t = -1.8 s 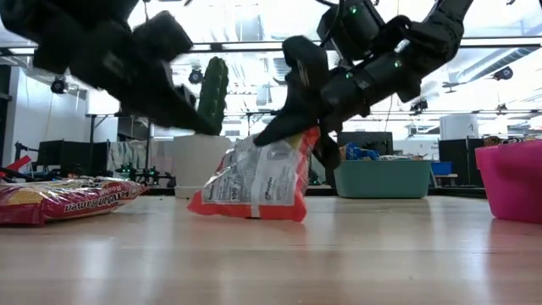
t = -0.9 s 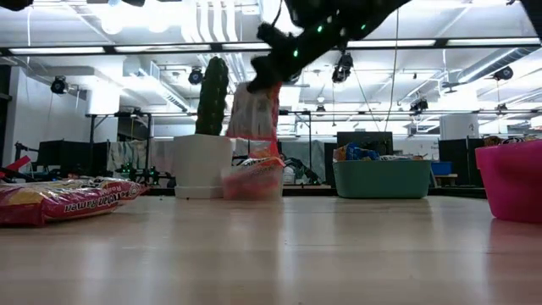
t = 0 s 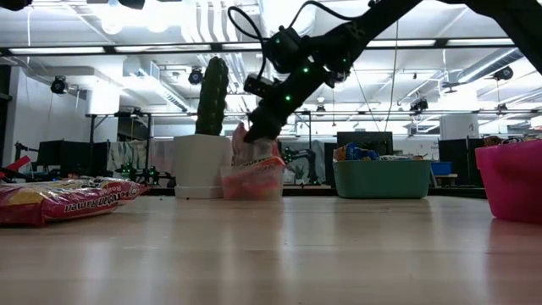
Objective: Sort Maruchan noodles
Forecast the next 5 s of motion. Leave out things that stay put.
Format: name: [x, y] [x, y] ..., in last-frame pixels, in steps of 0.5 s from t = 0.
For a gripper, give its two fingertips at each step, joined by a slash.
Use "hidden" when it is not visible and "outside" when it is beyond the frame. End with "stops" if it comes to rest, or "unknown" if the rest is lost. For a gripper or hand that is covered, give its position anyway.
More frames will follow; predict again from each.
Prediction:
robot's left gripper: outside outside outside [238, 60]/[240, 59] [256, 119]/[256, 119] [252, 139]/[252, 139] [254, 132]/[254, 132] [259, 134]/[259, 134] [256, 152]/[256, 152] [261, 149]/[261, 149] [260, 140]/[260, 140]
robot's right gripper: [245, 140]/[246, 139] [247, 144]/[251, 141] [256, 110]/[260, 110] [280, 78]/[282, 81] [285, 81]/[286, 82] stops

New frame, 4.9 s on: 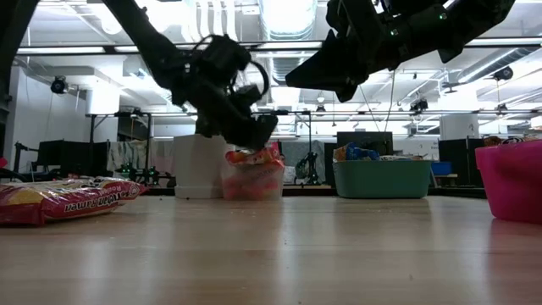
dark red and yellow ramen packet: [64, 201] [64, 201] [64, 201] [159, 197] [223, 195] [233, 196] [237, 191] [231, 180] [228, 180] [288, 141] [486, 64]
robot's left gripper: [261, 150]/[261, 150] [248, 108]/[248, 108] [85, 159]/[85, 159] [190, 170]/[190, 170] [205, 147]/[205, 147] [195, 185]/[195, 185] [204, 195]/[204, 195] [205, 195]/[205, 195] [205, 194]/[205, 194] [209, 121]/[209, 121] [220, 5]/[220, 5]
robot's right gripper: [287, 80]/[287, 81] [304, 102]/[305, 104] [339, 118]/[339, 120] [339, 117]/[339, 120] [343, 132]/[347, 139] [309, 135]/[333, 163] [267, 181]/[299, 207] [220, 149]/[249, 184] [231, 169]/[240, 179] [271, 125]/[272, 126] outside

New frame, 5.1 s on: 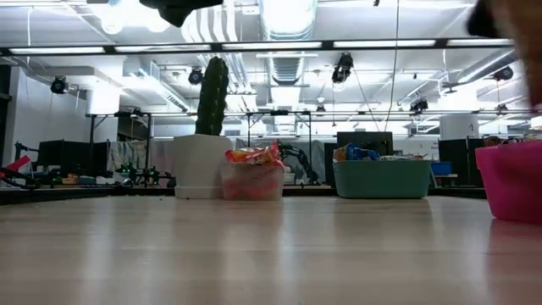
robot's left gripper: [221, 0]/[221, 0] outside outside outside outside [211, 4]/[211, 4] outside [137, 13]/[137, 13] [124, 37]/[124, 37] [126, 48]/[126, 48] [131, 58]/[131, 58]
robot's right gripper: outside outside outside outside outside outside [530, 56]/[530, 56] [390, 17]/[390, 17] [413, 28]/[413, 28] [421, 61]/[421, 61] [430, 27]/[430, 27]

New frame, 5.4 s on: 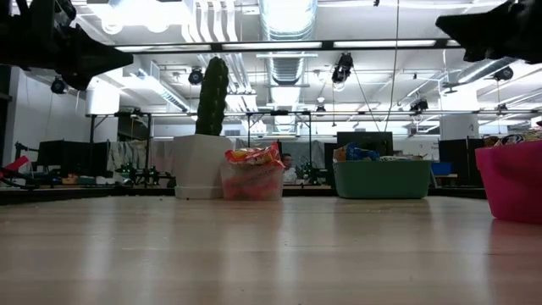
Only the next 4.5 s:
robot's right gripper: [431, 32]/[431, 32] [426, 43]/[426, 43] [428, 39]/[428, 39] [442, 14]/[442, 14] [448, 9]/[448, 9] [444, 12]/[444, 12] [437, 22]/[437, 22] stops

